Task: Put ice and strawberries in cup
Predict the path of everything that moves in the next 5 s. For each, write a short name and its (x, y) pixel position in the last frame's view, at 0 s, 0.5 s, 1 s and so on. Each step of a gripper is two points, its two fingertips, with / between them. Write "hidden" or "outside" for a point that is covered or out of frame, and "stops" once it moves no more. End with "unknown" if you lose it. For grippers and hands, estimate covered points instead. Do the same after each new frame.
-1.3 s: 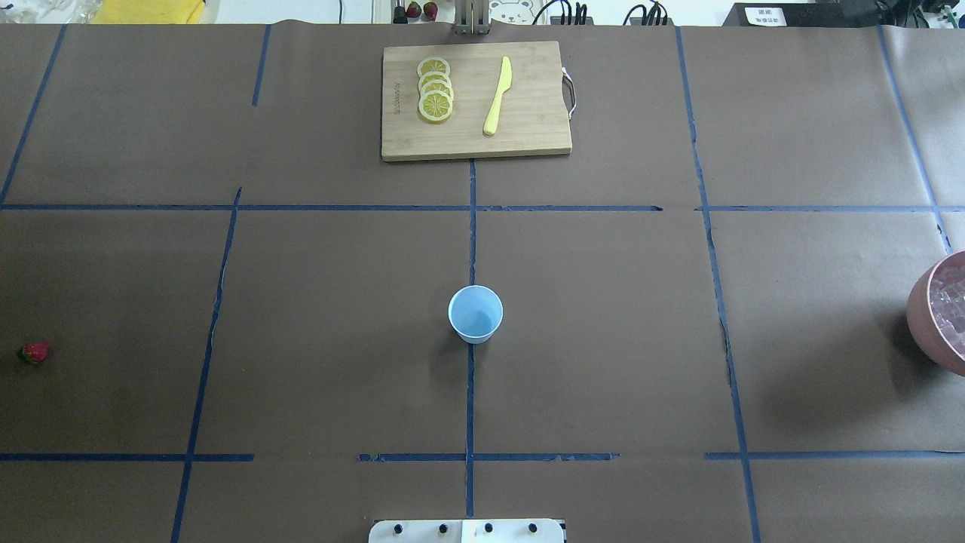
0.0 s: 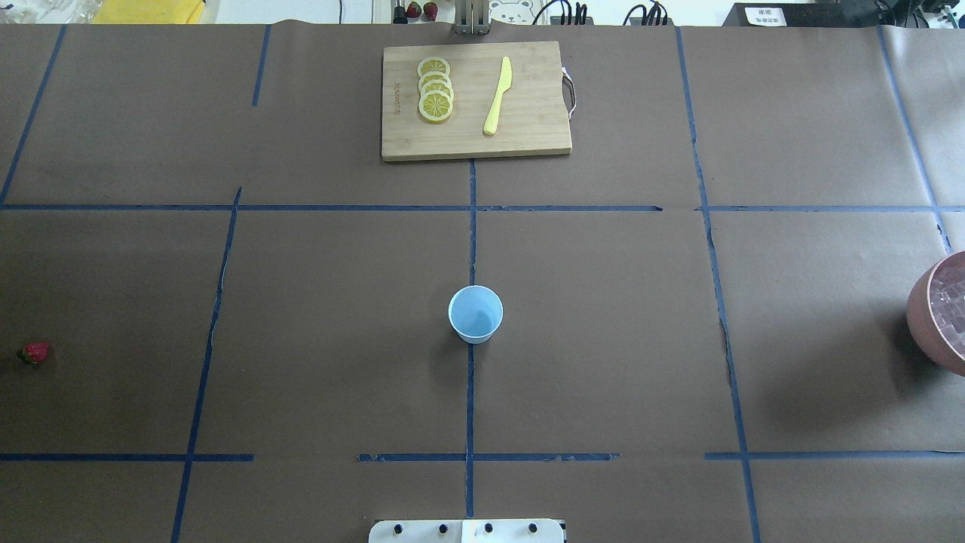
black two-finger gripper: outside outside outside outside (956, 268)/(963, 275) (955, 278)/(962, 285) (960, 289)/(963, 295) (957, 296)/(963, 303) (958, 299)/(963, 305) (959, 303)/(963, 308) outside

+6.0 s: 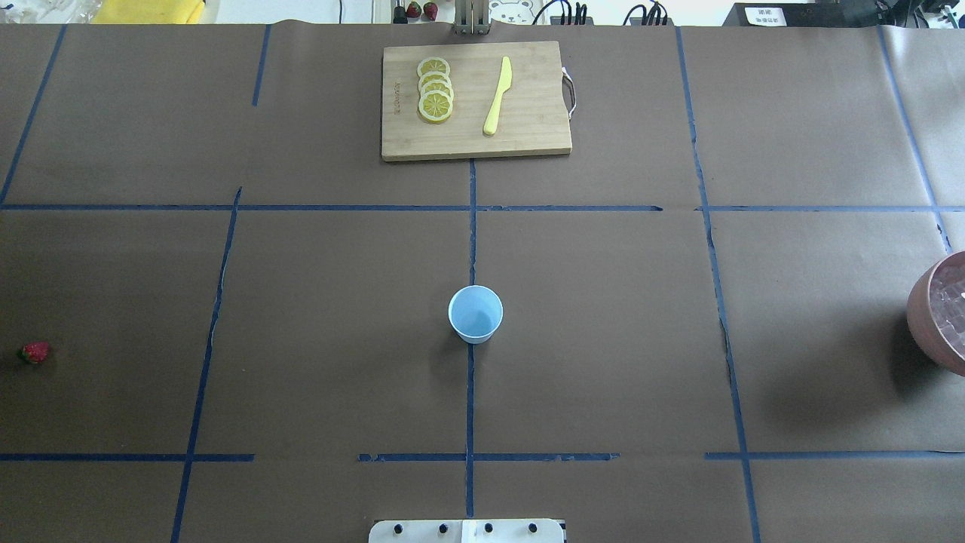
clear ice cube: hidden hidden (948, 177) (787, 213) (626, 249) (498, 279) (478, 289) (476, 294) (473, 304) (470, 318) (467, 323)
black two-finger gripper: outside outside (946, 181)/(954, 189) (781, 218)/(794, 223) (616, 255)/(635, 257) (487, 285)/(509, 285) (467, 295)/(490, 293) (464, 300)/(487, 298) (459, 303)/(489, 300) (451, 304)/(496, 300) (488, 280)/(562, 274)

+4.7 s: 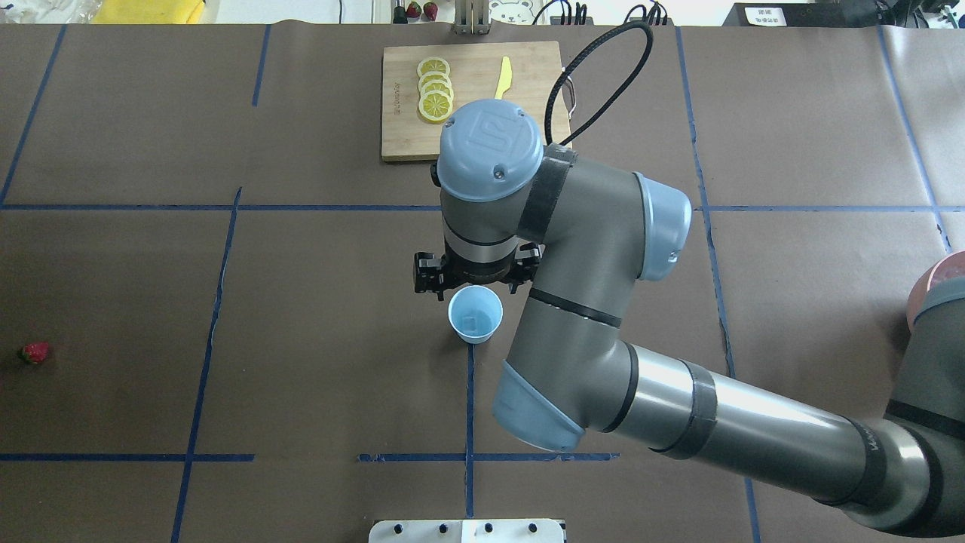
black two-finger gripper: (440, 297)/(513, 291) (534, 269)/(604, 262) (652, 265)/(694, 252) (844, 265)/(884, 250) outside outside outside outside outside outside outside

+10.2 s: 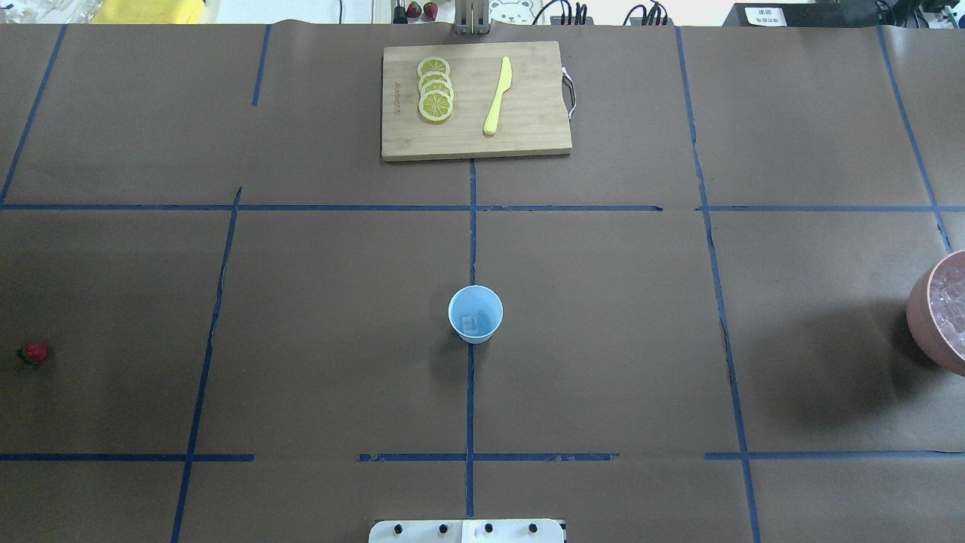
clear ice cube: hidden (838, 180) (665, 229) (566, 274) (477, 315) (475, 317) (477, 323) stops
black two-finger gripper: outside (826, 182)/(847, 174) (653, 232)/(677, 224) (554, 277)/(579, 271) (465, 318)/(491, 314) (460, 318)/(489, 313) (446, 315)/(500, 306) (489, 288)/(561, 277) (575, 243)/(656, 233) (712, 251)/(765, 237) (841, 277)/(869, 275)

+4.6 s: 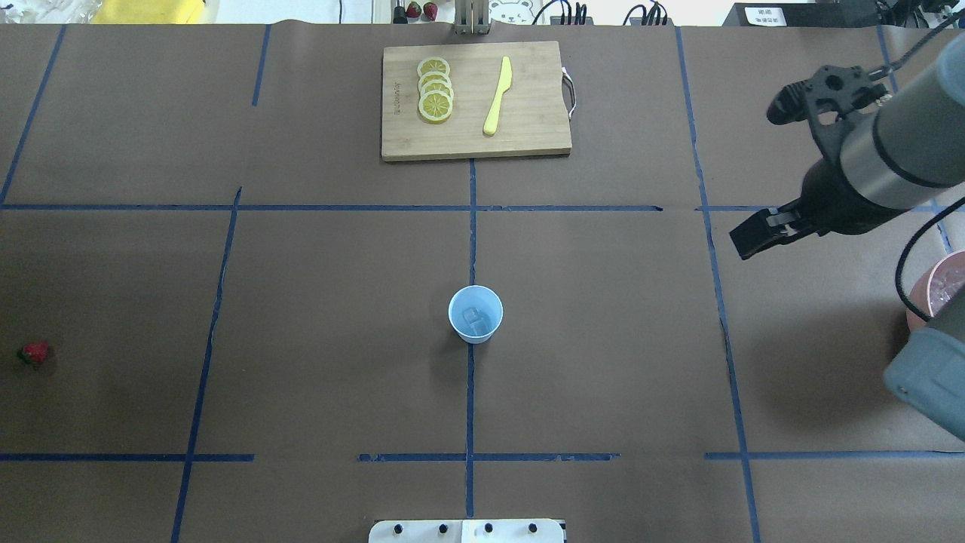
black two-finger gripper: (740, 253)/(787, 238) (866, 283)/(889, 283) (950, 303)/(957, 314) outside (959, 320)/(963, 326) (960, 323)/(963, 329) (960, 327)/(963, 332) (960, 330)/(963, 334) (960, 332)/(963, 336) outside (960, 309)/(963, 317)

